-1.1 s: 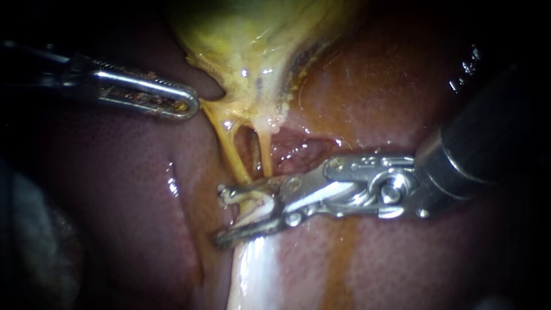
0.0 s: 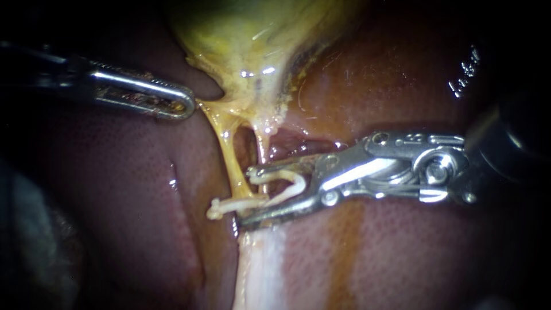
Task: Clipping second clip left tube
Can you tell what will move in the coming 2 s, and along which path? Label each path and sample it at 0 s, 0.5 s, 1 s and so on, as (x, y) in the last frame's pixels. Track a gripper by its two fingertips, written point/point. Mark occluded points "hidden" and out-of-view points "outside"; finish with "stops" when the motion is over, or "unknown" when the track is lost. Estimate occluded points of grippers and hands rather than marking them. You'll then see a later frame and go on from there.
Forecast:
white surgical clip: (272, 193) (268, 193) (244, 188) (226, 214) (221, 221)
yellow tissue tube: (233, 170) (233, 169) (232, 167) (227, 173) (222, 177)
right gripper: (249, 172)/(238, 225) (247, 176)/(234, 220) (224, 177)/(208, 209) (202, 198)/(191, 239) (194, 205)/(185, 246)

